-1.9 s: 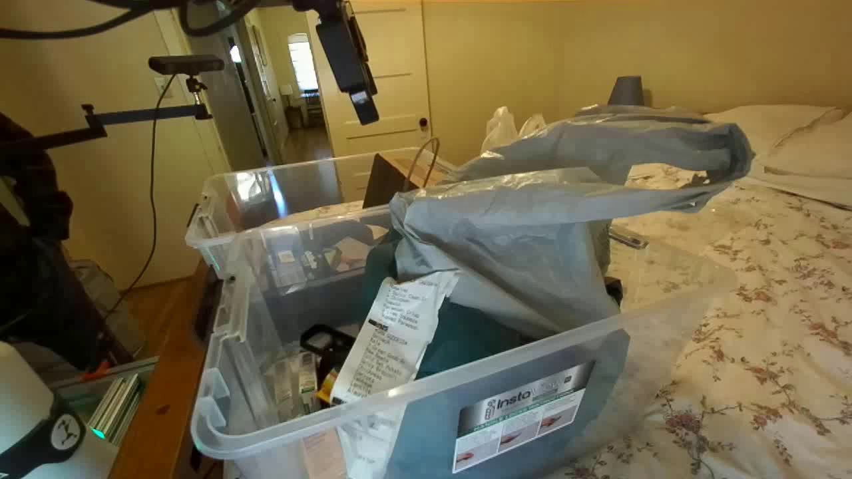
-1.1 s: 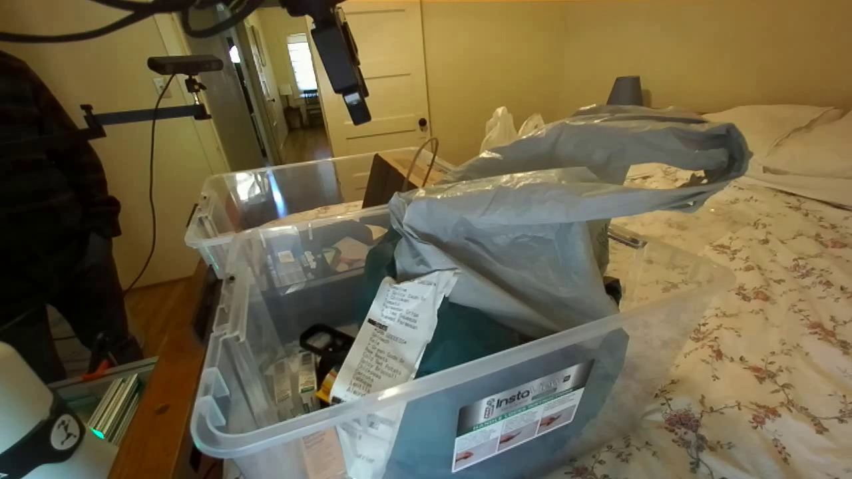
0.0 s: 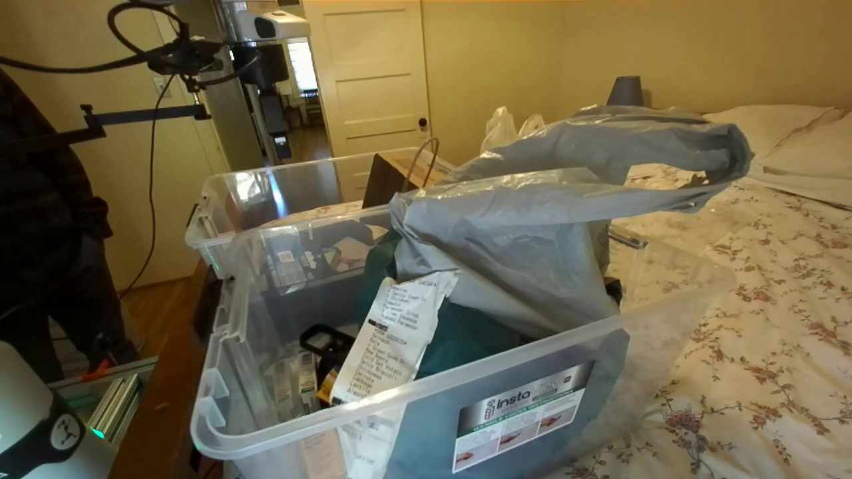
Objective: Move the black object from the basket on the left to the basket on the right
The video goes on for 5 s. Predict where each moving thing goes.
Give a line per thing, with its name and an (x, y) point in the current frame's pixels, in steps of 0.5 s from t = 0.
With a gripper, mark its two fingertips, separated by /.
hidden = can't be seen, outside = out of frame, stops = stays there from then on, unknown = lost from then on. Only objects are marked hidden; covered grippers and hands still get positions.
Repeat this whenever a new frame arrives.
gripper: (286, 157)/(285, 145) (269, 193)/(278, 183) (271, 198)/(280, 189) (270, 229)/(280, 220) (278, 232)/(283, 223) (284, 246)/(287, 237) (295, 257)/(296, 248) (306, 257)/(306, 249) (311, 268)/(309, 259) (306, 254)/(307, 251) (295, 240)/(298, 241)

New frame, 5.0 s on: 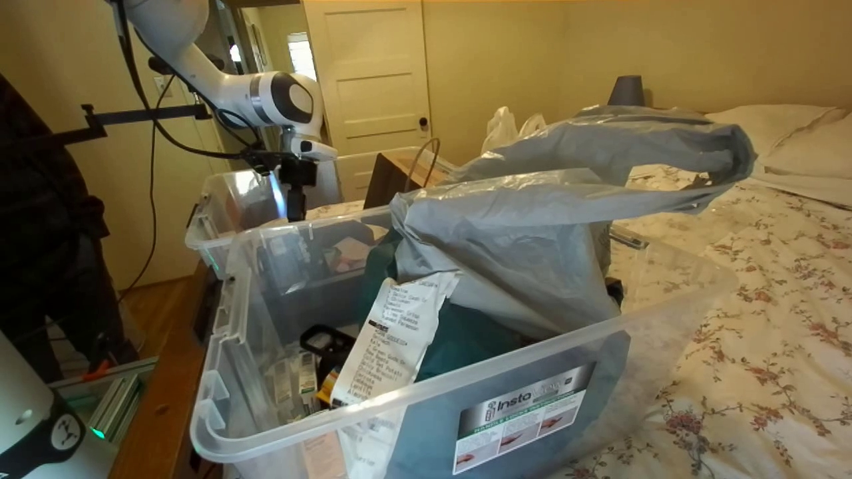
black Gillette razor pack: (304, 262) (304, 262) (299, 243) (300, 211) (314, 177) (331, 127) (353, 85) (384, 87) (406, 89) (422, 98) (437, 109)
gripper: (295, 240)/(298, 241) (298, 243)/(299, 243) (292, 221)/(293, 221) (280, 181)/(281, 181) (302, 137)/(303, 137) (314, 66)/(315, 65) (328, 53)/(329, 53) (368, 53)/(366, 53) (382, 54)/(381, 54) (413, 88)/(411, 88) (416, 102)/(414, 102)

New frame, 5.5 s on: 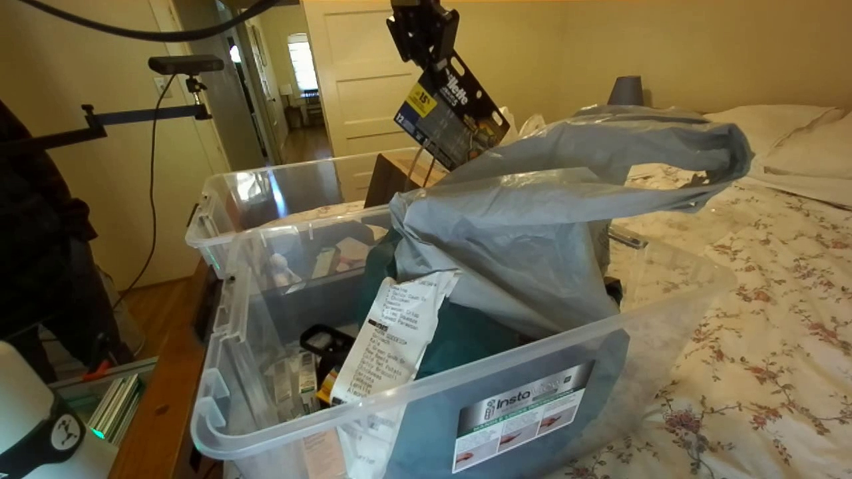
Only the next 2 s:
black Gillette razor pack: (453, 120) (465, 150) (477, 181) (459, 185) (442, 190)
gripper: (443, 87)/(440, 87) (470, 98)/(468, 98) (469, 153)/(467, 152) (454, 155)/(452, 154) (435, 161)/(433, 159)

